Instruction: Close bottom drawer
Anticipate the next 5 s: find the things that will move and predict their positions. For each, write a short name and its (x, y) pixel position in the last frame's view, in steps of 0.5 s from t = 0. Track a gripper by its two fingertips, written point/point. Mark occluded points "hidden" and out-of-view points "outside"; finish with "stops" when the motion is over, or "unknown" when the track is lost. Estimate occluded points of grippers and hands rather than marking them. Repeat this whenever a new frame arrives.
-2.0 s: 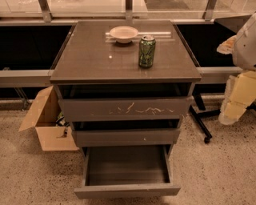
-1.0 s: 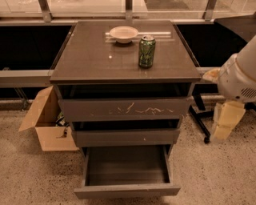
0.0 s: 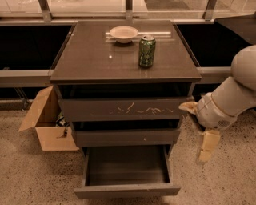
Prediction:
robot gripper: (179, 107)/(200, 164) (160, 132)/(185, 182) (149, 150)/(172, 195) (147, 152)/(172, 197) (143, 161)/(168, 201) (138, 174)/(162, 203) (137, 185)/(158, 203) (137, 201)/(148, 203) (140, 203)/(144, 203) stops

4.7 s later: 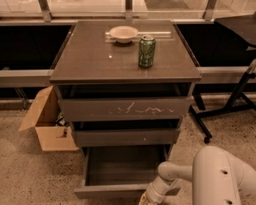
grey drawer: (127, 171) (127, 171) (126, 169) (126, 167) (127, 162) (127, 157) (127, 157) (127, 157) (127, 157) (126, 155) (126, 152)
robot gripper: (139, 203)/(142, 203) (140, 203)/(143, 203) (141, 203)/(143, 203) (141, 199)/(143, 202) (140, 189)/(148, 203) (140, 179)/(154, 203) (140, 182)/(150, 203) (142, 185)/(145, 195) (144, 181)/(145, 185) (145, 176)/(145, 179) (145, 173)/(146, 175)

